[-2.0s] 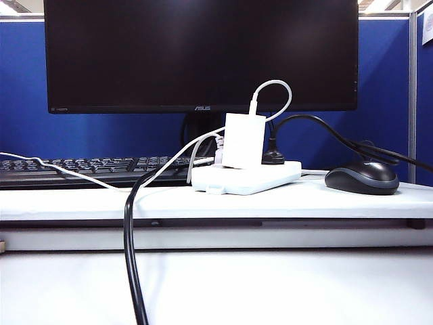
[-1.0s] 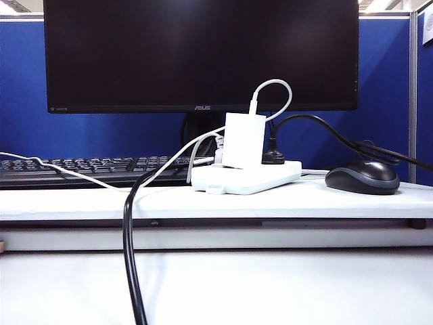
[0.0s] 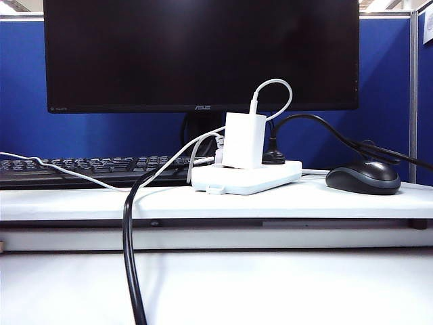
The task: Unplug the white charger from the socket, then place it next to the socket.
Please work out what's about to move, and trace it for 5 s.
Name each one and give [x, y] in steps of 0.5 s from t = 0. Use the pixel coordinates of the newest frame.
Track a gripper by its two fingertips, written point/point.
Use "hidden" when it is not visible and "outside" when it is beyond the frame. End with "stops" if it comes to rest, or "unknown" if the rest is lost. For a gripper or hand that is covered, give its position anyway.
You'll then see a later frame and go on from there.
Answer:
white charger: [244, 141] [244, 141] [244, 141] [244, 141] [244, 141] [244, 141] [244, 140] [244, 140] [244, 140] [242, 133] [237, 116]
robot's left gripper: outside [129, 8]/[129, 8] [148, 23]/[148, 23] [186, 49]/[186, 49] [197, 76]/[197, 76] [198, 81]/[198, 81] [203, 127]/[203, 127] [210, 157]/[210, 157] [216, 163]/[216, 163] [221, 169]/[221, 169] [222, 170]/[222, 170]
robot's right gripper: outside outside [268, 59]/[274, 65] [245, 105]/[265, 118] [234, 109]/[254, 117] [230, 131]/[250, 138] [232, 131]/[244, 135] [231, 130]/[243, 134] [231, 130]/[243, 134] [229, 130]/[240, 133] [228, 106]/[239, 109]

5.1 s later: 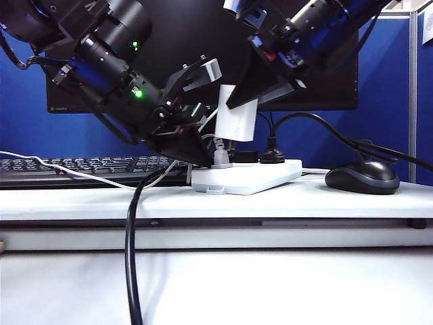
white charger: [237, 114] [249, 109] [274, 101] [286, 117] [289, 145] [283, 156] [286, 161] [298, 171] stops
robot's left gripper: [223, 171]/[223, 171] [223, 170]/[223, 170] [223, 133]/[223, 133] [206, 29]/[206, 29] outside outside outside outside outside outside outside
robot's right gripper: [225, 102]/[236, 105] [239, 97]/[251, 100] [261, 87]/[276, 96] [272, 103]/[291, 113] [273, 135]/[295, 146] [263, 149]/[285, 163] [262, 162]/[317, 190] [280, 133]/[339, 156] [306, 79]/[312, 82] outside outside

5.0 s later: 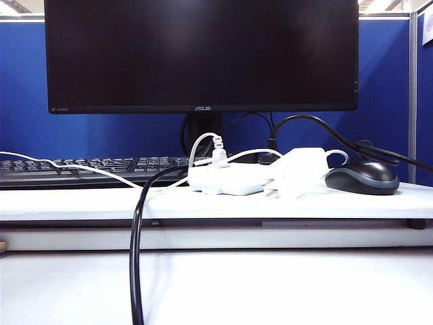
robot's left gripper: outside outside [16, 81]/[16, 81] [21, 178]/[21, 178] [20, 178]/[20, 178] [16, 169]/[16, 169] outside outside outside stops
robot's right gripper: outside outside [422, 109]/[425, 110] [430, 188]/[432, 189] [432, 195]/outside outside outside outside outside stops

